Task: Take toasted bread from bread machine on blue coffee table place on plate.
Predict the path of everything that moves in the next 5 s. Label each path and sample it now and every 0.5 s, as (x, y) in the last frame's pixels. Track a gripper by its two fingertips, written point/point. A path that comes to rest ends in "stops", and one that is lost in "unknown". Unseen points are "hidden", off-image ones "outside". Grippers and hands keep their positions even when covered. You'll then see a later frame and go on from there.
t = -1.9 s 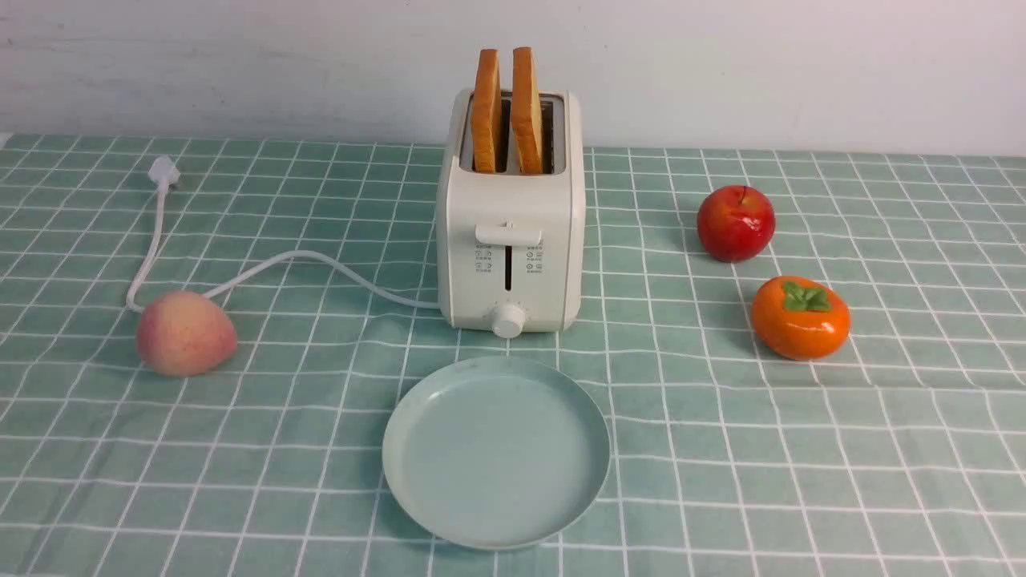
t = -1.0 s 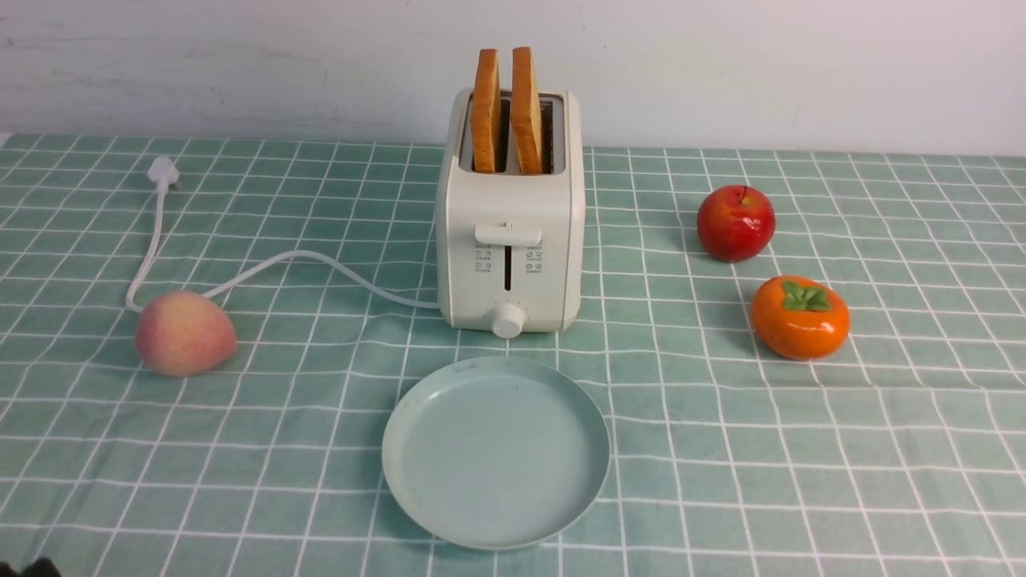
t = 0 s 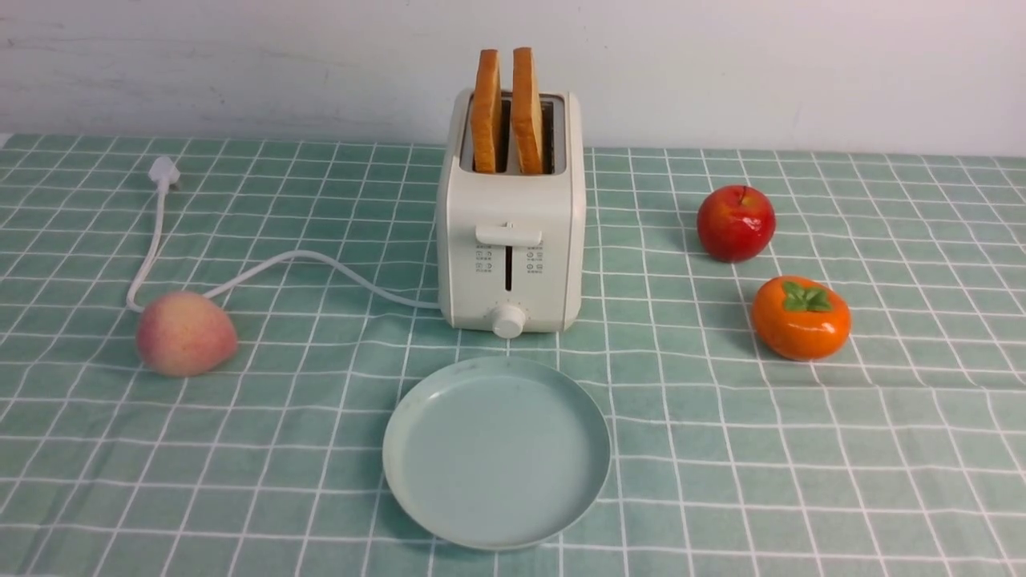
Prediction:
toasted bread slice: (486, 120) (486, 120) (486, 120) (486, 120) (486, 120) (485, 112) (482, 92) (479, 64) (521, 298) (540, 443) (523, 453)
robot's left gripper: outside (115, 324)/(116, 324) (278, 210)/(278, 210) (405, 97)/(406, 97) (434, 109)/(489, 102) (437, 122)/(493, 111) (466, 110)/(478, 108) outside (500, 351)/(508, 349) (486, 394)/(494, 393) (370, 374)/(412, 374)
robot's right gripper: outside outside outside outside outside outside outside outside outside outside (996, 406)/(1006, 408)

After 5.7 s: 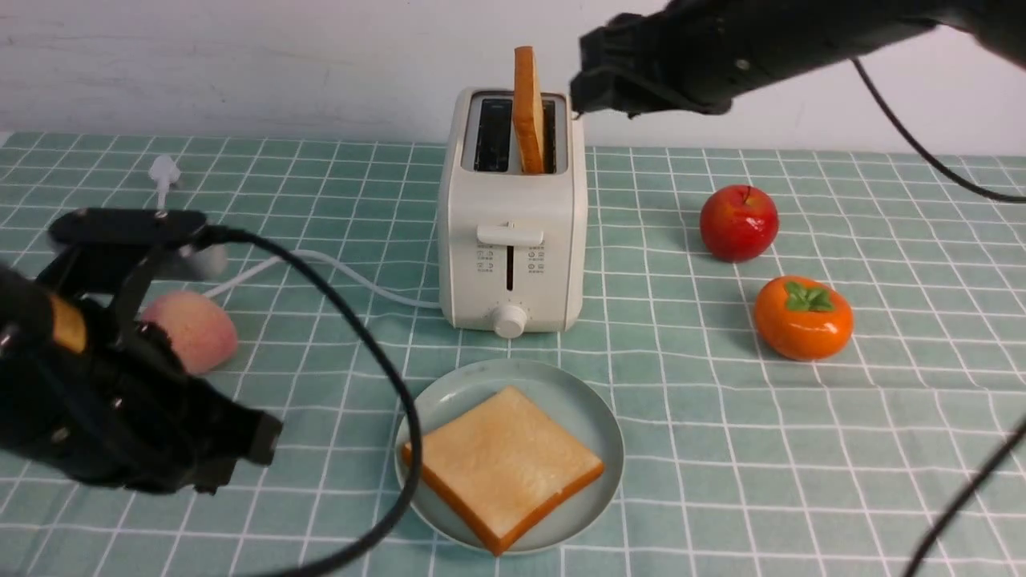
toasted bread slice: (500, 466) (500, 466) (500, 466) (500, 466) (497, 467) (482, 468) (466, 469) (454, 470) stops
toasted bread slice: (527, 120) (627, 71) (727, 23) (667, 176) (534, 409) (538, 427) (541, 445) (543, 460) stops
light blue round plate: (508, 455) (508, 455) (508, 455) (508, 455) (506, 456) (493, 457) (481, 459) (471, 460) stops
robot's left gripper: (230, 449)/(231, 449) (105, 493)/(105, 493) (86, 488)/(86, 488) (108, 435)/(108, 435) (114, 421)/(114, 421) (117, 422)/(117, 422) (114, 430)/(114, 430) (134, 419)/(134, 419) (157, 469)/(157, 469) (118, 522)/(118, 522) (101, 493)/(102, 493)
robot's right gripper: (581, 103)/(629, 104) (495, 136)/(549, 134) outside (767, 143)/(778, 147) (560, 396)/(568, 401) (562, 370)/(599, 390) (769, 265)/(782, 265) outside outside outside outside

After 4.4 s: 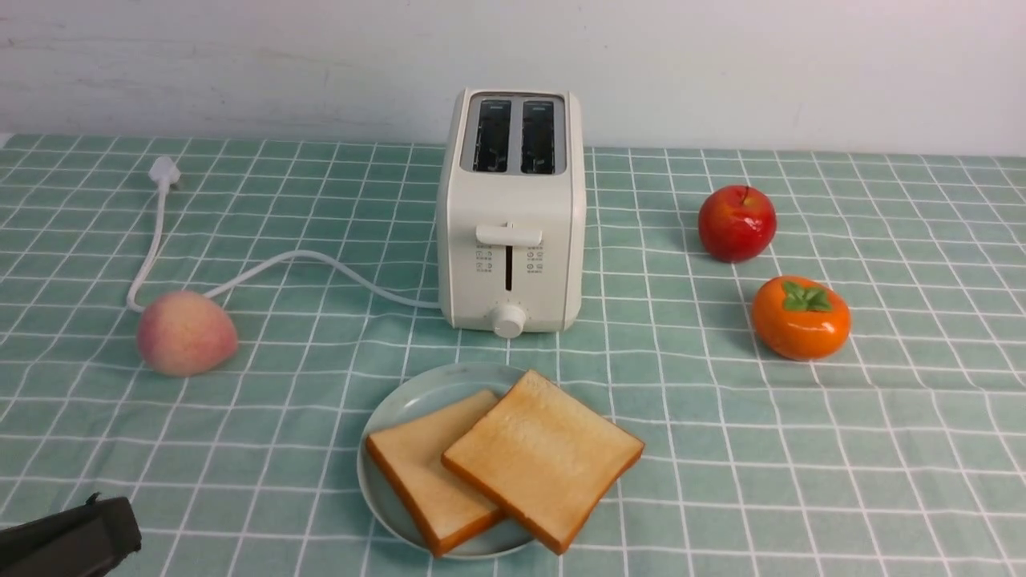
robot's left gripper: (122, 523)/(122, 523) (116, 516)/(116, 516) (5, 555)/(7, 555) outside stops

